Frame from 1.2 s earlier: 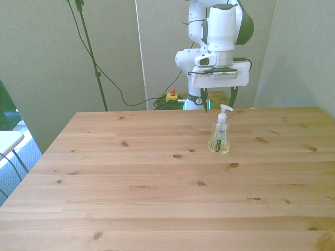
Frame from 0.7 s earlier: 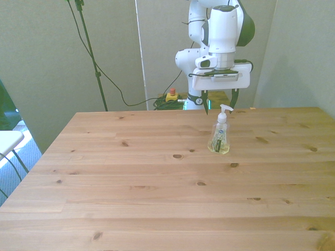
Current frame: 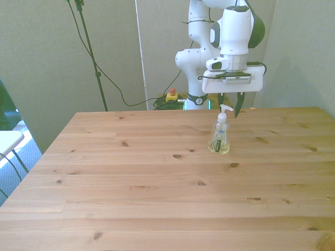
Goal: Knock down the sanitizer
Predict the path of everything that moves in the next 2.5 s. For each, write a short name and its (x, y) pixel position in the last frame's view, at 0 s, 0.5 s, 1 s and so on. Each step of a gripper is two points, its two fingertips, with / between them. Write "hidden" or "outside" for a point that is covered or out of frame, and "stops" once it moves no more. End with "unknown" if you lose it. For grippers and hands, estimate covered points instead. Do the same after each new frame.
clear sanitizer pump bottle: (220, 134) (220, 134) (220, 135) (216, 151) (213, 172) (213, 172)
robot gripper: (221, 118)/(236, 118) (228, 122)/(233, 122) (226, 126)/(227, 126) (215, 132)/(217, 132) (210, 136)/(213, 136) (212, 135)/(218, 136)

